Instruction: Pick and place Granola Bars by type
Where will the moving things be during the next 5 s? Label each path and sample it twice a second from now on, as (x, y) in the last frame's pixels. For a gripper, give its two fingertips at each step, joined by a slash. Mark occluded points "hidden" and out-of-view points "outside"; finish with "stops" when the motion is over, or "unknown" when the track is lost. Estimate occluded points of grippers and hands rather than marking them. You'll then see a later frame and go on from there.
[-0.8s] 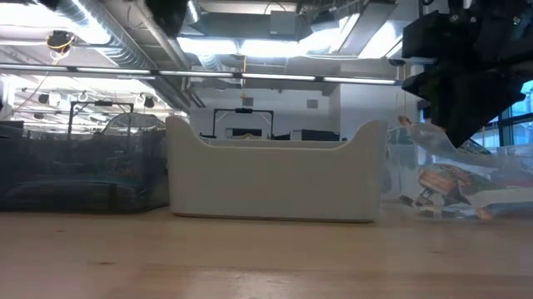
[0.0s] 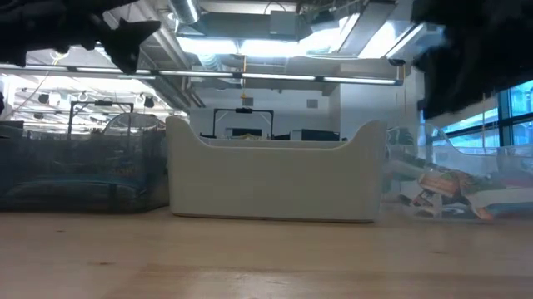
robot's left gripper: (160, 23)/outside (156, 68)/(145, 49) (150, 55)/(137, 36) (148, 66)/(139, 49) (149, 69)/(143, 56) stops
robot's right gripper: (452, 119)/(429, 122) (459, 71)/(442, 85) (465, 51)/(446, 68) (495, 45)/(464, 60) (492, 28)/(460, 42) (486, 30)/(454, 43) (484, 29)/(451, 42) (425, 65)/(415, 76) stops

